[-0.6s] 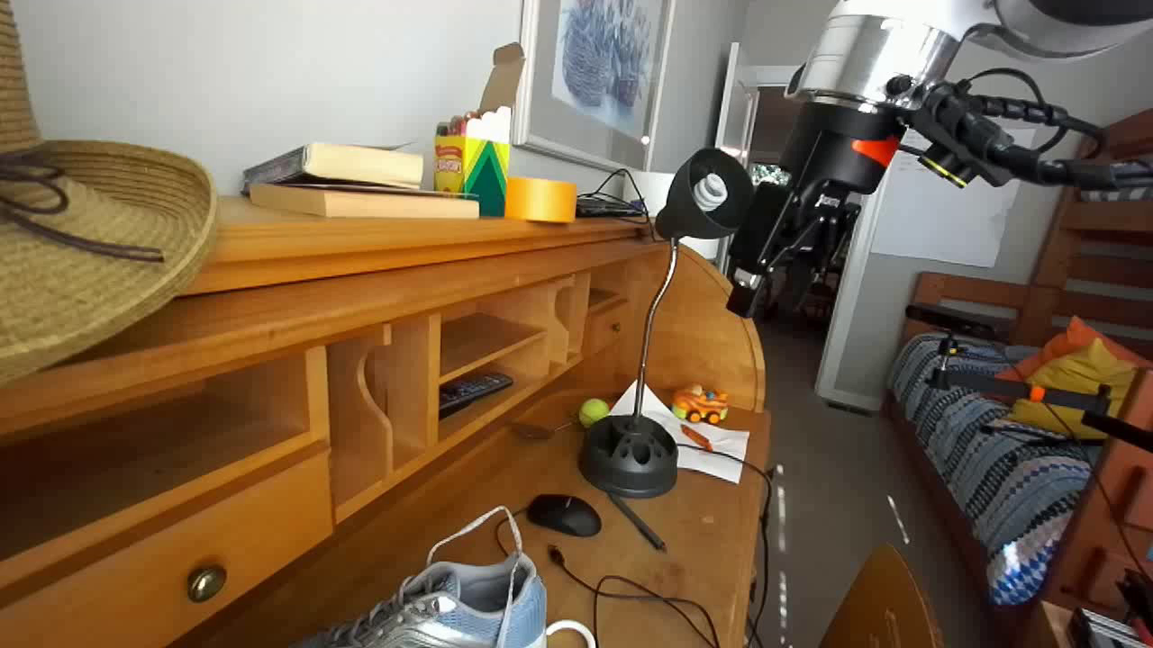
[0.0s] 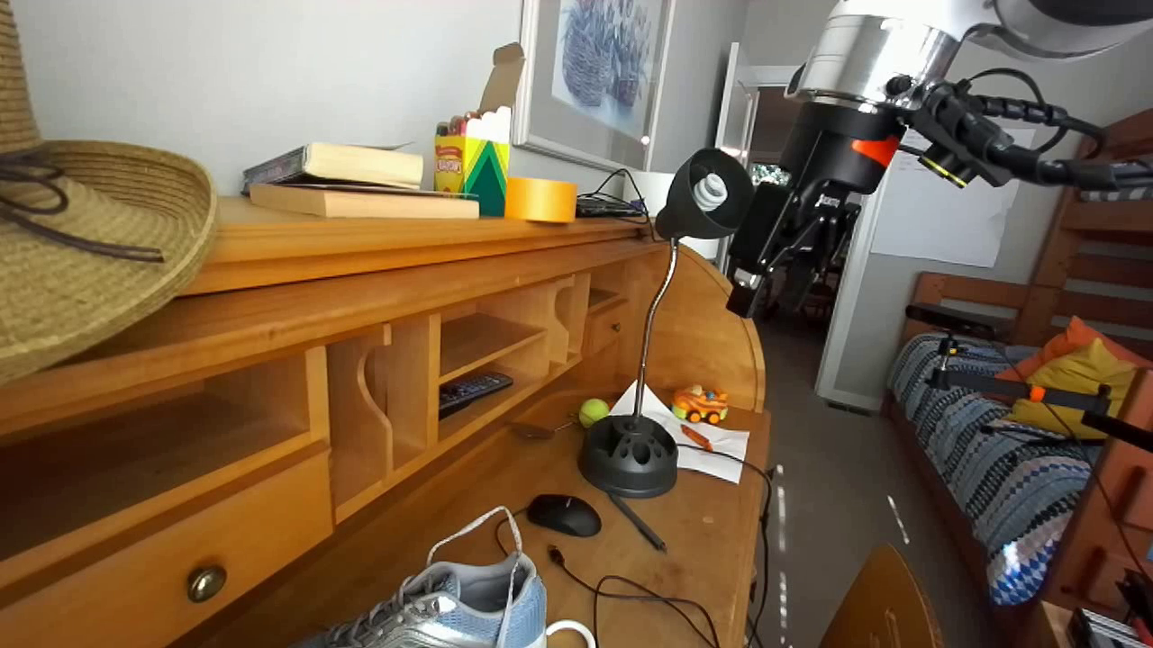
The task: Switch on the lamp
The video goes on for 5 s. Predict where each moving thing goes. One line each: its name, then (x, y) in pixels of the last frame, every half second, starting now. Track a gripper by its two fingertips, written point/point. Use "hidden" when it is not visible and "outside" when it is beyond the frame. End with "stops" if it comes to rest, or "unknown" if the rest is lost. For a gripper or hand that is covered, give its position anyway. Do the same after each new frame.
gripper: (786, 306)/(741, 315) (742, 324)/(691, 334) (715, 362)/(654, 381) (689, 384)/(635, 396) (643, 387)/(625, 389) (626, 392)/(625, 392) (632, 405)/(632, 405) (634, 410)/(633, 410) (635, 409)/(635, 409) (633, 415)/(632, 415) (630, 418)/(630, 418)

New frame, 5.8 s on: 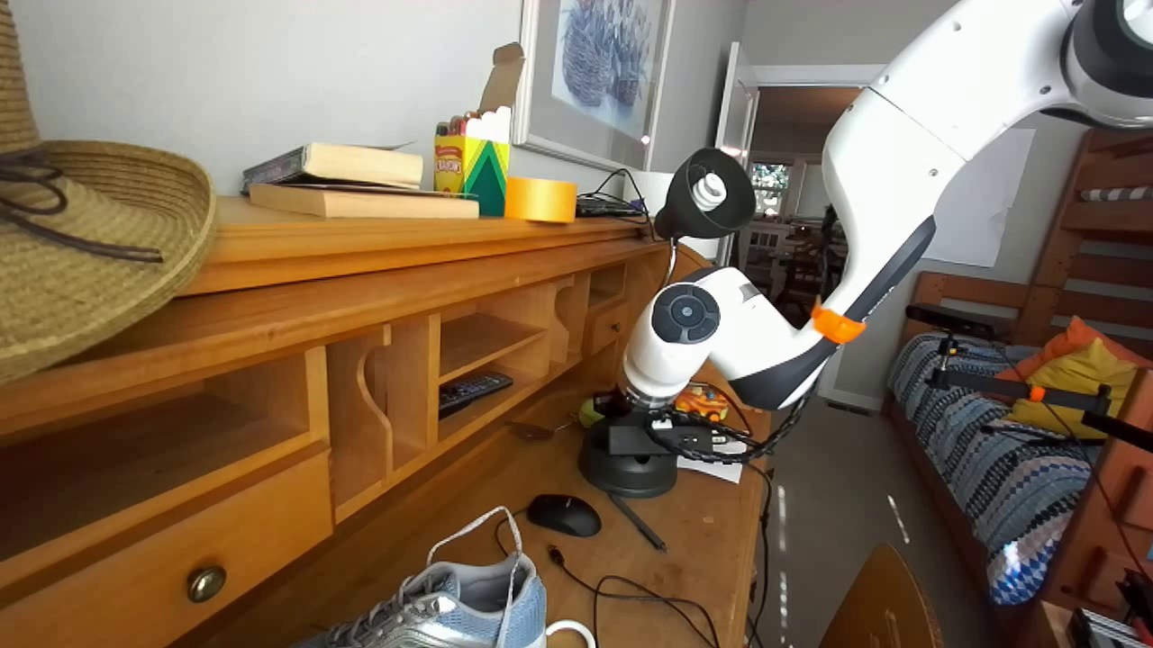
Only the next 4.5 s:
gripper: (624, 419)/(624, 419) (623, 419)/(623, 419) (623, 418)/(623, 418) (625, 416)/(624, 416) (626, 418)/(626, 418) (627, 419)/(626, 419) (627, 426)/(627, 426) (633, 409)/(633, 409) (680, 422)/(665, 426) (759, 467)/(724, 495)

